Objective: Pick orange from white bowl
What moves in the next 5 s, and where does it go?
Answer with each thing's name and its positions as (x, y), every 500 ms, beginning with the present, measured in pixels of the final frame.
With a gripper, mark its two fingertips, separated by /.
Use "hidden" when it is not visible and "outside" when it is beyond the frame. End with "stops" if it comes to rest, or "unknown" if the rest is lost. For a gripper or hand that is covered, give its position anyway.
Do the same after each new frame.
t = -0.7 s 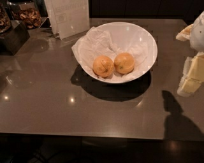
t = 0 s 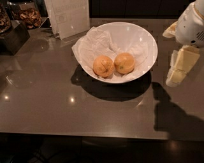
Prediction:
robot gripper with yellow fingers: (171, 84)/(164, 35) (164, 81)/(157, 37) (157, 78)/(150, 38) (149, 76)/(143, 40) (141, 74)/(136, 42) (135, 72)/(130, 43) (131, 71)/(126, 45) (127, 69)/(123, 47) (124, 70)/(120, 49) (122, 71)/(117, 51) (122, 73)/(117, 54)

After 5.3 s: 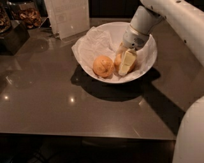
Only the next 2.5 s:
orange: (124, 63) (124, 63) (124, 64) (125, 64) (127, 63) (128, 57)
robot gripper with yellow fingers: (122, 74)/(118, 55) (124, 76)/(120, 56) (124, 76)/(122, 57) (126, 75)/(124, 57) (127, 74)/(126, 55) (128, 69)/(126, 48)

